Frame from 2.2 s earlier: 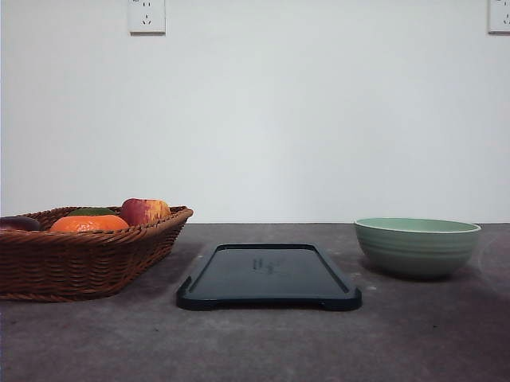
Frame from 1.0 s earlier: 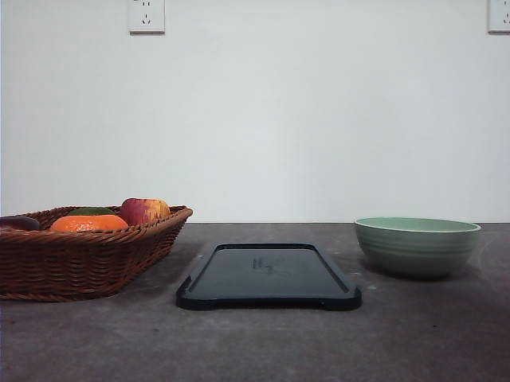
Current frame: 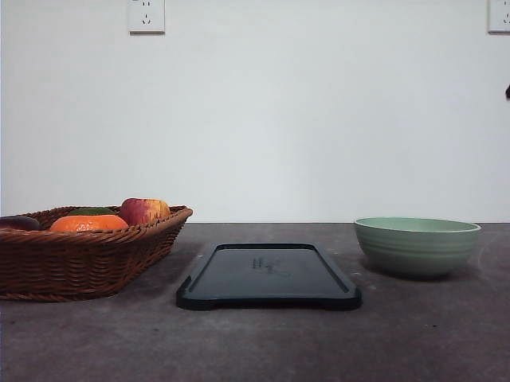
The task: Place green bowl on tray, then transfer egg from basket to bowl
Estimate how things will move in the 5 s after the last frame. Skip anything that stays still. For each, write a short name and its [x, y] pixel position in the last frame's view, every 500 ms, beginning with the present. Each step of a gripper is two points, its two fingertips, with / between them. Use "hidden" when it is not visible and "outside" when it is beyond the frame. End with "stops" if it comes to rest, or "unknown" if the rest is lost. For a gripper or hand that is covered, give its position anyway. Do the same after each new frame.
green bowl: [417, 247] [417, 247] [417, 247] [417, 247] [417, 247] [424, 245] [372, 188] [300, 178] [261, 219] [259, 239] [259, 240]
robot's left gripper: outside [30, 112]/[34, 110] [18, 118]/[48, 100] stops
robot's right gripper: [507, 98]/[508, 98] [497, 149]/[498, 149] [481, 134]/[508, 145] [472, 135]/[502, 144] [466, 209]/[492, 215] [476, 244]/[476, 244] [416, 161]/[416, 161] [322, 173]/[322, 173] [307, 222]/[307, 222] [292, 219]/[305, 222] [297, 154]/[309, 157]

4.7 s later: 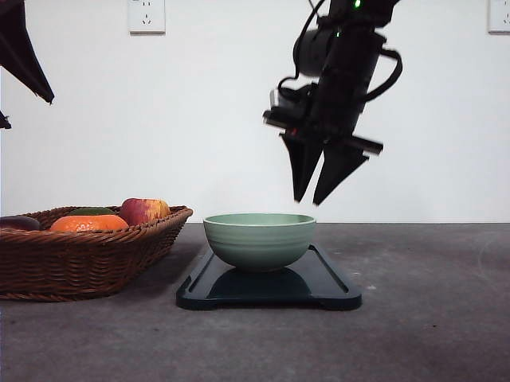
brown egg: hidden hidden hidden hidden hidden hidden hidden hidden hidden [118, 129] [145, 146]
robot's left gripper: [17, 118]/[48, 100] [17, 118]/[48, 100] [17, 118]/[48, 100] [28, 93]/[59, 80] [63, 184]/[93, 178] [76, 230]/[105, 226] [77, 244]/[106, 241] [77, 255]/[102, 252] [79, 255]/[99, 252] [86, 165]/[105, 162] [201, 106]/[217, 97]
robot's right gripper: [294, 199]/[307, 202] [314, 157]/[327, 160] [375, 124]/[389, 129] [406, 125]/[421, 129] [408, 126]/[422, 130] [410, 129]/[425, 133] [410, 129]/[425, 133] [410, 129]/[425, 133] [410, 129]/[425, 133] [412, 133]/[428, 137] [413, 134]/[428, 138]

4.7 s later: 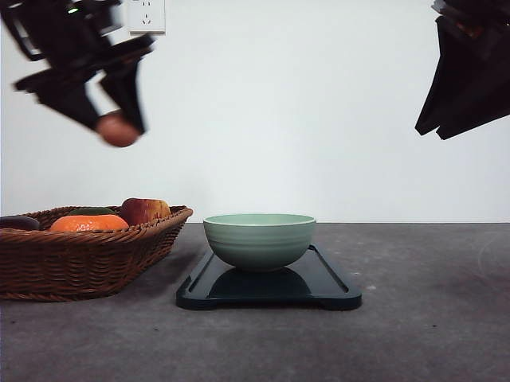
brown egg: [118, 129] [169, 162] [220, 195] [257, 219] hidden hidden hidden hidden hidden hidden hidden
robot's left gripper: [127, 138]/[145, 133] [237, 123]/[253, 114] [258, 216]/[276, 213] [267, 234]/[285, 232] [267, 243]/[286, 242] [262, 249]/[292, 247] [262, 204]/[292, 199] [213, 149]/[242, 142] [110, 136]/[142, 127] [32, 141]/[69, 130] [39, 145]/[39, 145]
robot's right gripper: [413, 133]/[428, 138] [413, 134]/[428, 138] [414, 135]/[429, 139] [418, 139]/[433, 143] [418, 139]/[433, 143] [418, 139]/[433, 143] [418, 139]/[433, 143] [421, 143]/[436, 147] [421, 143]/[437, 147] [423, 145]/[438, 149] [430, 149]/[431, 149]

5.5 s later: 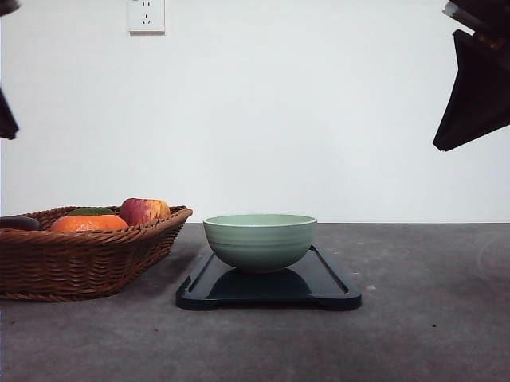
robot's left gripper: [20, 132]/[20, 132] outside outside stops
robot's right gripper: [430, 149]/[431, 149] [430, 149]/[431, 149] [430, 149]/[431, 149] [430, 149]/[431, 149] [447, 143]/[448, 143] outside outside outside stops

